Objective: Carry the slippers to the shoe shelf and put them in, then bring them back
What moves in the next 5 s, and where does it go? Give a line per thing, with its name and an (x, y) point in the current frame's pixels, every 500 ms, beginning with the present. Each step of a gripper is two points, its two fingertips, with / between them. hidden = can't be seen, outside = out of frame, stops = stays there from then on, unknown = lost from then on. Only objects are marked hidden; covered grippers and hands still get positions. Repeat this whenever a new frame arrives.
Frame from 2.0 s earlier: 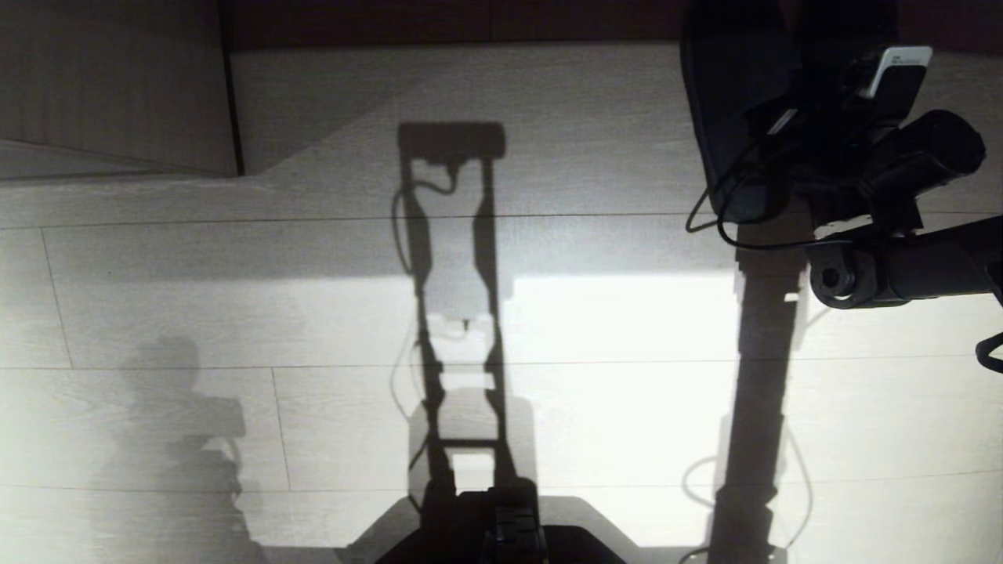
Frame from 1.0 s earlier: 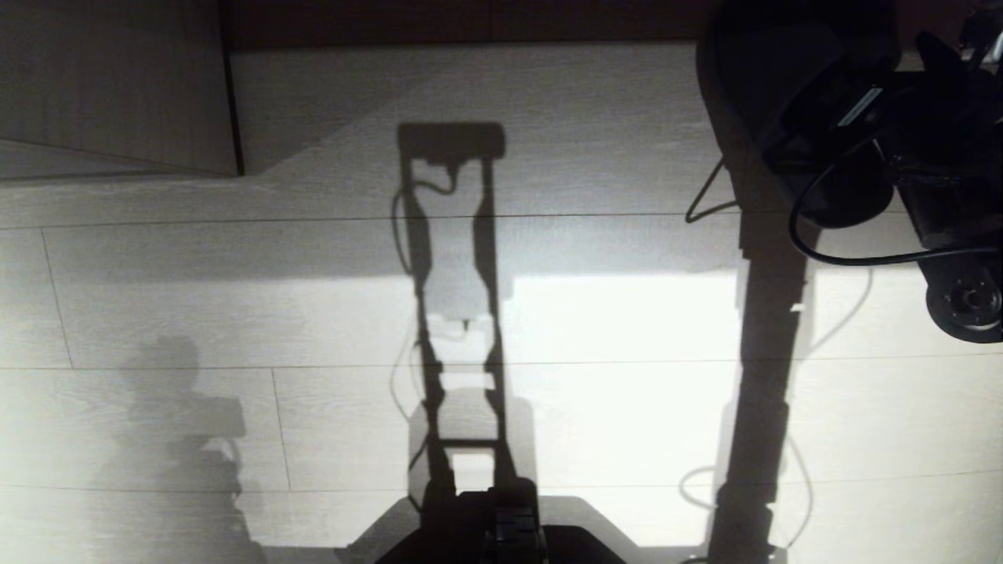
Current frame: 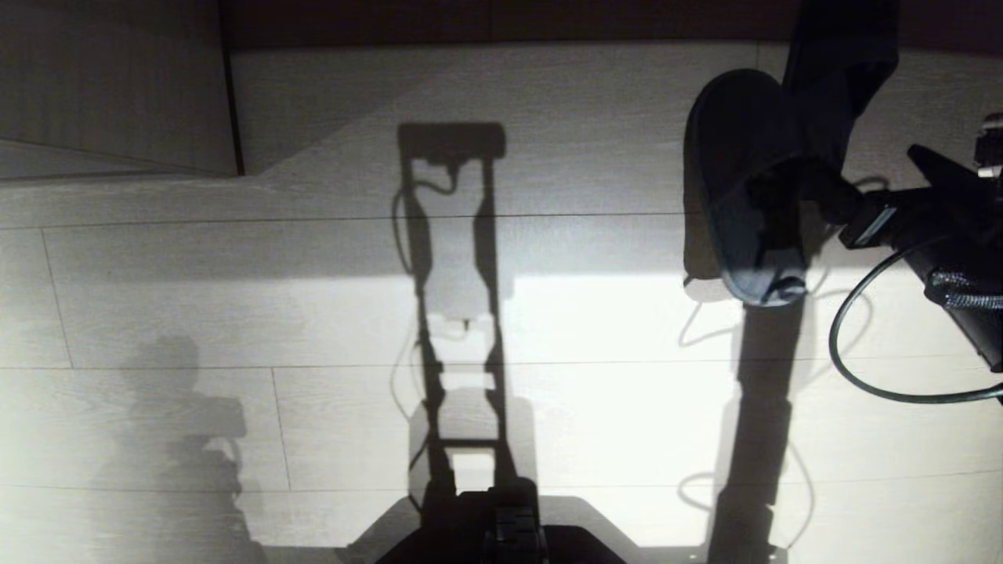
dark slipper: (748, 185) (740, 184) (733, 183) (733, 183) (733, 183) (733, 183) (733, 183) (733, 183) (731, 185) (713, 201) (690, 229)
robot's right gripper: (815, 161)/(919, 151) (791, 231)/(888, 217) (838, 222)/(948, 208) (926, 235)/outside (1001, 373)/outside outside outside outside stops

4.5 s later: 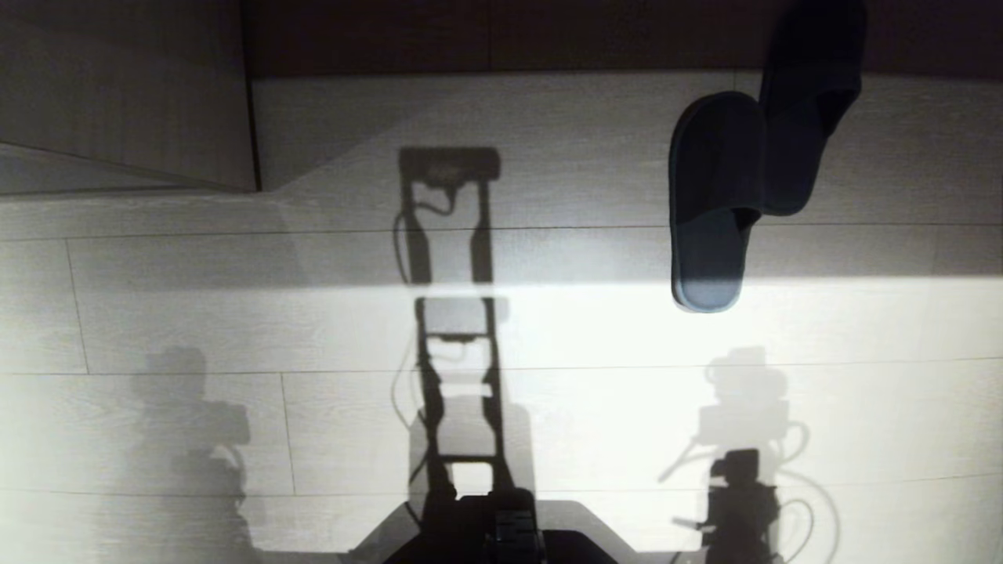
dark slipper: (715, 199) (692, 227) (669, 256) (646, 284) (635, 307) (626, 331) (617, 354) (612, 378) (607, 401) (604, 425) (601, 448)

